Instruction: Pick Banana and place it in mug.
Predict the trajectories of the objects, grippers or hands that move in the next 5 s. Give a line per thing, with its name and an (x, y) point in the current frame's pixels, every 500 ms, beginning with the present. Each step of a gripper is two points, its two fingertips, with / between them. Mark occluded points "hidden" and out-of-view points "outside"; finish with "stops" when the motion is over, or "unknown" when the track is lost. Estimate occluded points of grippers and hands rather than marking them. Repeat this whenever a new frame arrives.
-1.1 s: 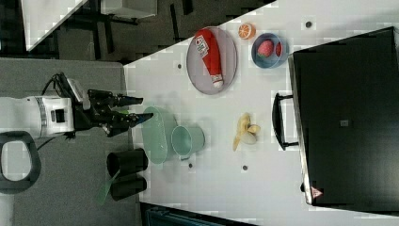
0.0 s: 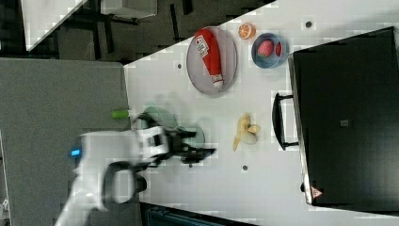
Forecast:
yellow peeled toy banana: (247, 131) (247, 131) (246, 131) (241, 127) (230, 125) (191, 132) (153, 139) (153, 142) (165, 144) (180, 141) (205, 121)
black robot gripper: (196, 134)/(216, 150) (224, 134)/(236, 143) (249, 135)/(253, 136) (241, 133)/(244, 134) (227, 133)/(230, 134) (186, 142)/(190, 145) (146, 151)/(149, 155) (145, 152)/(149, 156) (157, 149)/(162, 153) (167, 145)/(173, 150) (166, 139)/(177, 148)

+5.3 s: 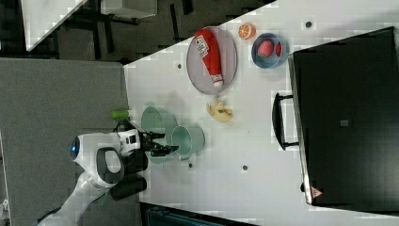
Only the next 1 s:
black robot gripper: (165, 135)/(179, 147) (143, 126)/(157, 143) (127, 118)/(141, 140)

